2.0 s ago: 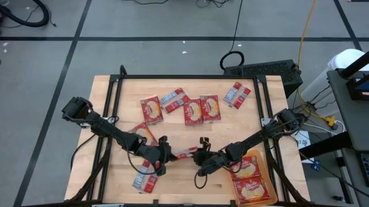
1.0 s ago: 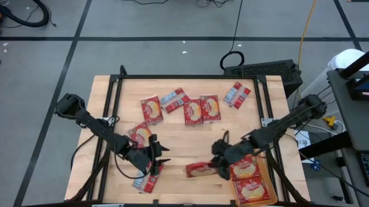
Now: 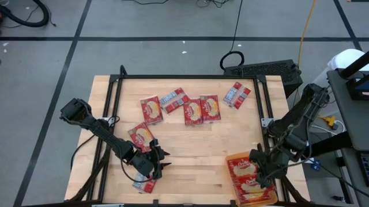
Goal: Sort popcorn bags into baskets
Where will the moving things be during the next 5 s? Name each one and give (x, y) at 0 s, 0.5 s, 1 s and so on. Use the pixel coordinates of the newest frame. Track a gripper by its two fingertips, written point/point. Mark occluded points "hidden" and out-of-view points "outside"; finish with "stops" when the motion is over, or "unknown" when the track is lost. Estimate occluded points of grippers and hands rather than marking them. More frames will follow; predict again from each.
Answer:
robot's right gripper: (258, 180)/(258, 179) (259, 185)/(260, 185) (257, 188)/(258, 187) (260, 190)/(262, 188) (260, 183)/(262, 180) (261, 182)/(264, 177) (243, 168)/(244, 167) (237, 179)/(237, 179) (240, 181)/(240, 181) (239, 181)/(239, 181) (229, 161)/(229, 161)

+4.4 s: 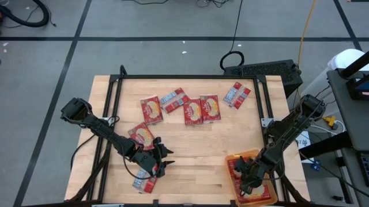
red popcorn bag: (253, 189) (252, 186) (251, 183) (250, 181) stops
red popcorn bag: (147, 177) (147, 177) (147, 177) (147, 177) (148, 175) (149, 174) (149, 174) (152, 166) (153, 160) (154, 159) (161, 157)
orange plastic basket: (251, 178) (250, 176) (249, 173) stops
robot's left gripper: (174, 153)/(175, 161) (174, 150)/(176, 159) (176, 145)/(177, 154) (174, 155)/(174, 164) (156, 179)/(155, 188) (148, 191)/(145, 201) (148, 185)/(147, 192) (150, 181)/(149, 181) (152, 168)/(152, 168) (154, 166)/(154, 166) (157, 163)/(157, 165)
robot's right gripper: (241, 184)/(241, 184) (230, 165)/(230, 165) (231, 150)/(231, 150) (231, 152)/(231, 152) (213, 147)/(213, 147) (191, 161)/(191, 161) (187, 158)/(187, 158) (186, 156)/(186, 156) (170, 170)/(170, 166) (161, 159)/(161, 151) (164, 156)/(164, 155)

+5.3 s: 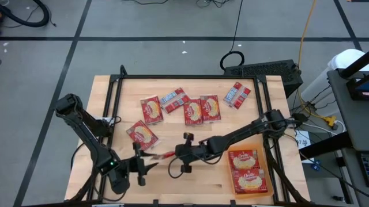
red popcorn bag: (167, 155) (171, 155) (172, 157) (170, 159) (170, 158) (173, 155) (173, 157) (173, 159) (175, 158) (198, 152) (232, 152)
robot's left gripper: (158, 154)/(159, 162) (174, 150)/(177, 162) (174, 154)/(174, 156) (166, 158)/(166, 160) (167, 154)/(167, 155) (168, 156)/(168, 157) (167, 161)/(167, 162) (169, 157)/(169, 158) (170, 156)/(170, 158) (171, 148)/(170, 162) (170, 151)/(170, 163)
robot's right gripper: (176, 153)/(176, 152) (183, 154)/(183, 153) (187, 159)/(187, 157) (189, 162)/(190, 156) (188, 158)/(189, 152) (188, 156)/(189, 150) (189, 160)/(191, 150) (182, 163)/(183, 153) (183, 158)/(183, 157) (207, 152)/(207, 152) (245, 157)/(245, 156)

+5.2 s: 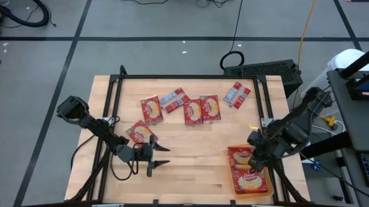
robot's left gripper: (171, 151)/(170, 161) (171, 151)/(171, 160) (171, 152)/(171, 161) (171, 153)/(170, 161) (171, 152)/(171, 160) (171, 152)/(171, 160) (172, 150)/(172, 158) (172, 150)/(172, 158) (164, 142)/(166, 149) (151, 147)/(152, 155) (146, 143)/(147, 153)
robot's right gripper: (253, 159)/(253, 158) (250, 166)/(251, 165) (253, 158)/(253, 158) (249, 162)/(249, 161) (256, 159)/(259, 156) (253, 154)/(256, 152) (257, 156)/(260, 154) (232, 149)/(233, 146) (199, 145)/(200, 140) (188, 153)/(189, 149) (181, 163)/(181, 157)

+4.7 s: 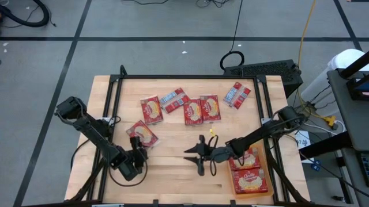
red popcorn bag: (142, 136) (142, 134) (145, 137) (150, 144) (155, 151) (155, 151) (147, 142) (145, 143) (149, 146) (153, 148) (162, 145)
robot's left gripper: (147, 146)/(148, 157) (145, 143)/(145, 149) (151, 154)/(151, 154) (146, 166)/(145, 170) (149, 163)/(152, 172) (151, 149)/(156, 157) (138, 140)/(141, 146) (130, 140)/(135, 148) (135, 145)/(137, 149) (142, 147)/(142, 147) (152, 143)/(152, 144)
robot's right gripper: (184, 158)/(184, 153) (181, 162)/(181, 156) (180, 157)/(180, 152) (177, 158)/(178, 153) (178, 158)/(178, 153) (179, 162)/(179, 157) (177, 156)/(178, 151) (176, 152)/(177, 147) (178, 154)/(178, 149) (176, 152)/(178, 147) (172, 151)/(174, 144)

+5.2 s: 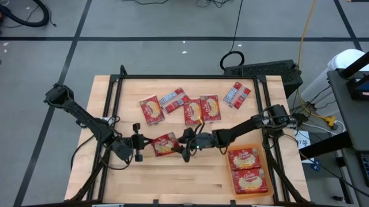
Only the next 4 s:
red popcorn bag: (165, 144) (168, 145) (172, 146) (197, 161) (224, 177) (250, 182) (262, 178) (258, 179) (254, 180)
robot's left gripper: (154, 140)/(154, 141) (157, 141)/(157, 142) (158, 138)/(159, 145) (156, 138)/(159, 149) (155, 142)/(157, 150) (153, 147)/(155, 155) stops
robot's right gripper: (171, 147)/(173, 141) (172, 141)/(172, 140) (179, 142)/(179, 142) (199, 151)/(199, 150) (233, 172)/(233, 172) (256, 181)/(256, 181) (264, 171)/(264, 171) (259, 172)/(259, 172) (256, 176)/(257, 175)

